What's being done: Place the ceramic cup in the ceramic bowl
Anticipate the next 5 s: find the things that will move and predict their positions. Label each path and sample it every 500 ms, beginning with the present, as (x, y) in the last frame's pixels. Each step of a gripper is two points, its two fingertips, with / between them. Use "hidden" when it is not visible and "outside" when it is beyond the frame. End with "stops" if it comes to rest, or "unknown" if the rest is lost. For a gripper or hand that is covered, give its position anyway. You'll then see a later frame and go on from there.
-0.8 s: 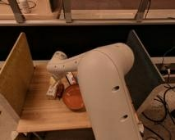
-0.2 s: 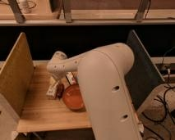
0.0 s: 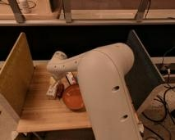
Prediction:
white cup: hidden hidden hidden hidden (93, 75) (93, 75) (93, 75) (93, 75) (93, 75) (94, 76) (96, 73)
robot's right gripper: (52, 85)/(65, 74) (52, 85)/(65, 74) (52, 85)/(65, 74) (54, 83)/(67, 72) (65, 73)/(80, 66) (74, 72)/(91, 66) (78, 72)/(94, 67) (82, 70)/(98, 67) (78, 74)/(94, 71) (82, 76)/(91, 75) (92, 72)/(93, 72)

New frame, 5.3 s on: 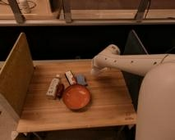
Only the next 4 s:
white cup: (98, 69) (92, 66) (79, 75) (76, 85) (80, 89) (81, 90) (81, 92) (79, 94) (76, 96)
robot's right gripper: (93, 66)/(94, 66) (87, 65)/(88, 65) (73, 73)/(74, 73) (70, 84)/(72, 83) (73, 87)/(74, 87) (73, 89)/(77, 87) (68, 91)/(81, 85) (66, 92)/(83, 84) (66, 92)/(83, 84)

